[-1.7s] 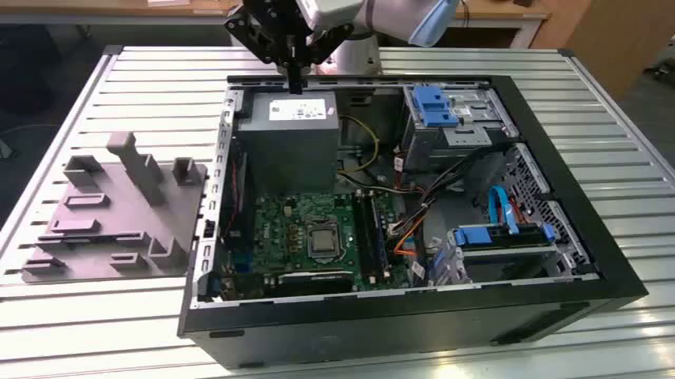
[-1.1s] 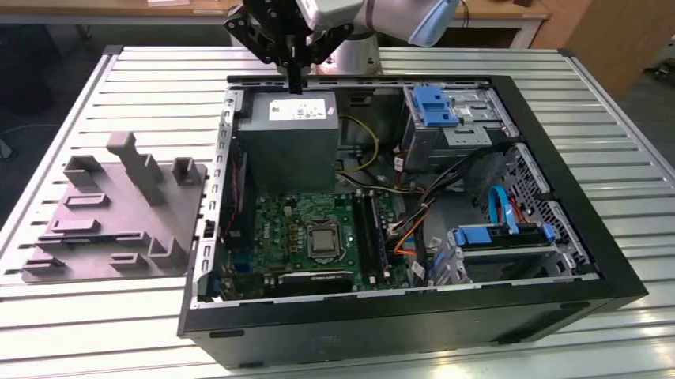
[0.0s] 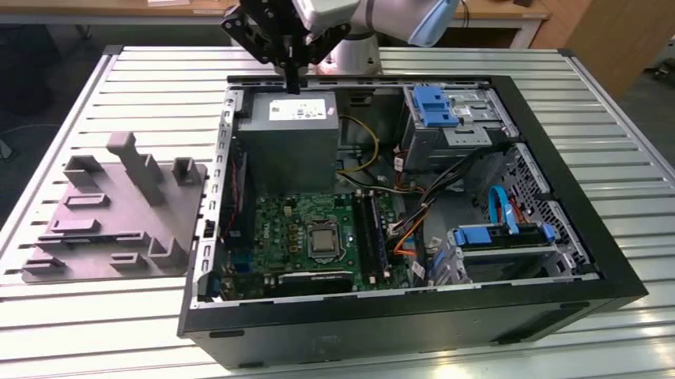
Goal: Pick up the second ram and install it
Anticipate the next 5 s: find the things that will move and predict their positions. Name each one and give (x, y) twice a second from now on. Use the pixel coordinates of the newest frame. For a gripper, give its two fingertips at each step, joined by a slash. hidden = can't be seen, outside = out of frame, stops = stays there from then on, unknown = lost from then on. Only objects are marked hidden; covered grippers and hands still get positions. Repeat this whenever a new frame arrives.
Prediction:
gripper: (294, 100)/(294, 100) (284, 100)/(284, 100) (272, 101)/(272, 101) (260, 102)/(260, 102) (246, 103)/(245, 103) (231, 104)/(231, 104) (217, 106)/(217, 106) (203, 107)/(203, 107) (189, 108)/(189, 108) (175, 109)/(175, 109) (161, 111)/(161, 111)

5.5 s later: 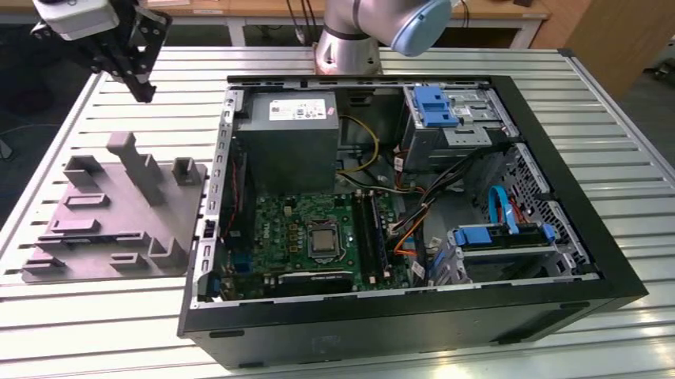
gripper: (148, 112)/(148, 112) (136, 113)/(135, 113) (124, 115)/(124, 115) (115, 116)/(114, 116) (106, 118)/(106, 118) (100, 120)/(100, 120) (93, 124)/(93, 124) (89, 128)/(89, 128) (86, 134)/(86, 134) (83, 141)/(83, 141) (79, 148)/(79, 148)

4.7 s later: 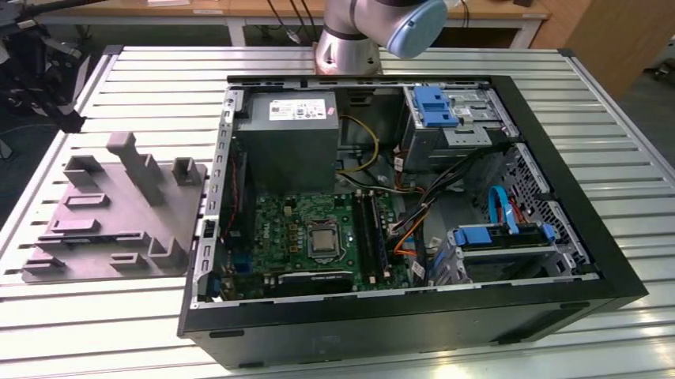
gripper: (81, 144)/(81, 144) (78, 151)/(78, 151) (76, 160)/(76, 160) (74, 168)/(73, 168) (72, 175)/(71, 175) (69, 180)/(69, 180) (66, 185)/(66, 185) (64, 189)/(64, 189) stops

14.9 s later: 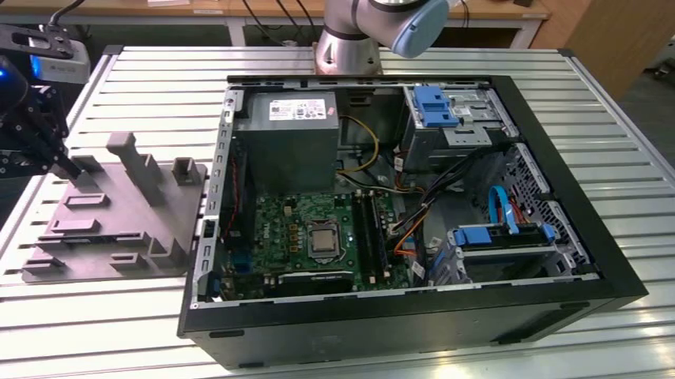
gripper: (78, 190)/(78, 190) (82, 194)/(82, 194) (84, 197)/(84, 197) (81, 198)/(81, 199) (77, 200)/(77, 200) (76, 202)/(76, 202) (76, 205)/(76, 206) (75, 211)/(75, 211) (75, 216)/(75, 217) (77, 222)/(77, 222) (80, 228)/(80, 228)

